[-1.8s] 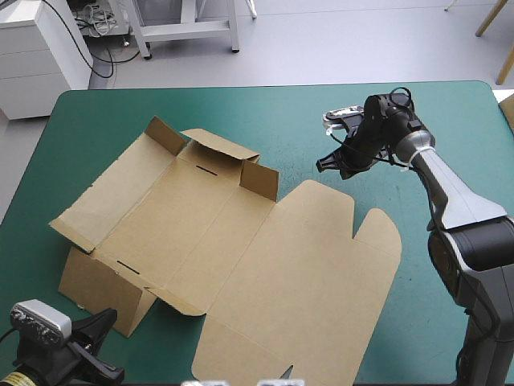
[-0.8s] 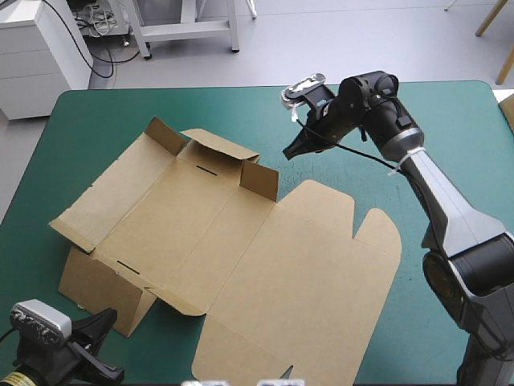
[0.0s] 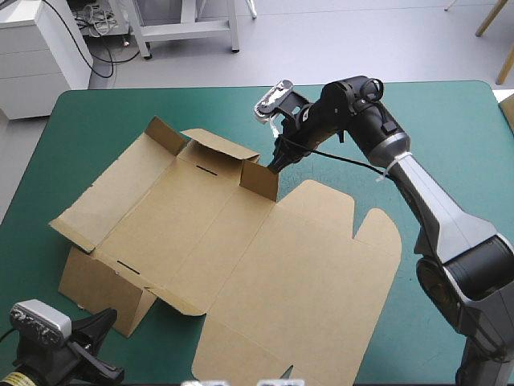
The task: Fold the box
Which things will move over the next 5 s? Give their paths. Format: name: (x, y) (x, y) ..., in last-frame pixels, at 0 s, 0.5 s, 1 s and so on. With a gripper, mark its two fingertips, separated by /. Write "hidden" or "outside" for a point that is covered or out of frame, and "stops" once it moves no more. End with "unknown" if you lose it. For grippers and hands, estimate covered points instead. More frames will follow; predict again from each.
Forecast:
brown cardboard box: (233, 256) (233, 256) (233, 256) (236, 255) (239, 255) (246, 257) (262, 267) (273, 276) stops
right gripper: (281, 170)/(301, 151) (269, 179)/(286, 161) (257, 189)/(269, 171) (260, 187)/(269, 175) (264, 185)/(268, 178) (270, 185)/(272, 182) (281, 193)/(282, 189) (274, 199)/(274, 194) (266, 194)/(268, 180) (266, 167)/(275, 149) (315, 162)/(332, 142)

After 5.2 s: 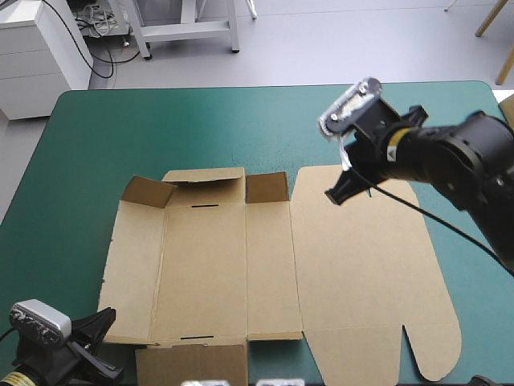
left gripper: (109, 310)/(113, 313) (108, 309)/(115, 313) (104, 307)/(120, 314) (98, 302)/(127, 316) (119, 264)/(147, 275) (136, 227)/(163, 237) (118, 228)/(127, 247) (119, 262)/(127, 278) (124, 282)/(130, 294) (134, 286)/(137, 292) (124, 270)/(126, 273)
right gripper: (345, 168)/(365, 147) (383, 245)/(393, 235) (408, 293)/(412, 290) (413, 301)/(417, 297) stops

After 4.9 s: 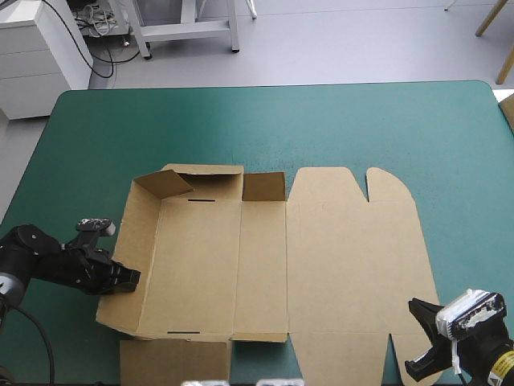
brown cardboard box: (271, 273) (257, 259) (257, 259) (266, 268) (277, 269) (280, 269) (282, 270) stops
left gripper: (124, 280)/(127, 283) (120, 228)/(123, 231) (150, 196)/(152, 199) (201, 175)/(202, 179) (233, 176)/(233, 181) (237, 173)/(237, 178) (242, 171)/(242, 175) (247, 169)/(247, 173) stops
right gripper: (410, 303)/(414, 299) (409, 304)/(413, 300) (409, 304)/(413, 300) (410, 303)/(414, 299) (407, 304)/(425, 294) (412, 299)/(434, 289) (418, 291)/(444, 281) (425, 270)/(457, 262) (440, 192)/(475, 188) (406, 116)/(441, 109) (385, 115)/(415, 109)

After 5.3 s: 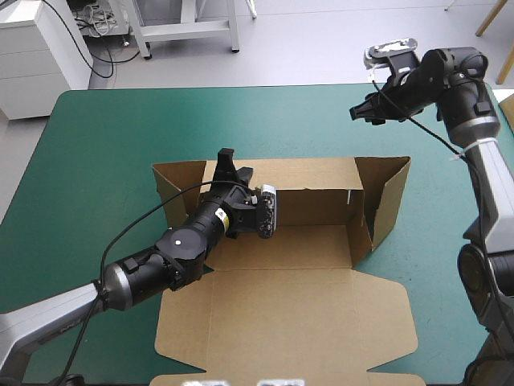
brown cardboard box: (284, 271) (284, 271) (281, 272) (278, 272) (275, 274) (270, 274) (265, 274) (269, 273) stops
left gripper: (248, 170)/(248, 174) (248, 170)/(248, 174) (248, 170)/(248, 174) (248, 170)/(248, 174) (248, 170)/(248, 174) (247, 169)/(247, 173) (246, 168)/(246, 172) (244, 168)/(244, 172) (244, 167)/(244, 171) (245, 167)/(245, 172) (251, 174)/(252, 184)
right gripper: (375, 122)/(403, 117) (370, 133)/(397, 124) (370, 149)/(397, 141) (370, 166)/(397, 159) (374, 192)/(401, 184) (364, 216)/(386, 206) (346, 237)/(359, 225) (337, 225)/(343, 221) (334, 214)/(342, 211) (338, 210)/(349, 207) (339, 206)/(348, 204)

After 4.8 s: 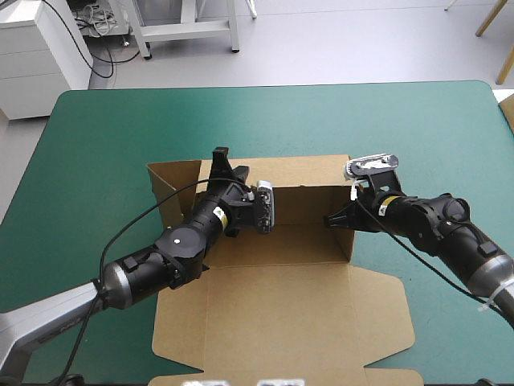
brown cardboard box: (272, 272) (272, 270) (272, 268) (277, 267) (296, 271) (308, 265) stops
left gripper: (245, 167)/(245, 172) (257, 181)/(260, 197) (270, 194)/(275, 221) (258, 198)/(263, 229) (197, 153)/(217, 184) (131, 167)/(154, 178) (100, 248)/(128, 256) (99, 262)/(125, 271) (110, 279)/(128, 284) (122, 284)/(126, 286) (117, 289)/(121, 291)
right gripper: (341, 210)/(351, 207) (337, 202)/(345, 200) (333, 193)/(339, 192) (333, 187)/(339, 185) (355, 182)/(361, 181) (353, 172)/(359, 171) (349, 171)/(358, 170) (349, 160)/(370, 155) (359, 145)/(385, 141) (357, 181)/(381, 175) (352, 196)/(370, 192)

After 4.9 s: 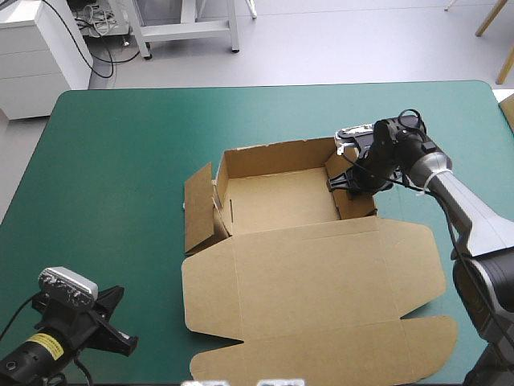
brown cardboard box: (308, 262) (309, 257) (316, 235) (324, 222) (327, 222) (328, 223) (328, 223) (328, 223) (326, 221) (325, 224) (325, 225)
left gripper: (118, 288)/(122, 290) (112, 294)/(116, 297) (113, 294)/(117, 297) (112, 292)/(122, 297) (104, 285)/(137, 300) (103, 266)/(139, 272) (117, 231)/(141, 233) (150, 199)/(157, 203) (179, 187)/(180, 191) (198, 181)/(199, 185) (209, 170)/(209, 174)
right gripper: (351, 196)/(371, 192) (357, 189)/(363, 187) (368, 160)/(374, 158) (387, 147)/(393, 145) (394, 146)/(399, 145) (394, 147)/(400, 145) (394, 147)/(400, 146) (394, 147)/(400, 146) (392, 146)/(397, 144) (382, 148)/(388, 147) (376, 149)/(382, 147)

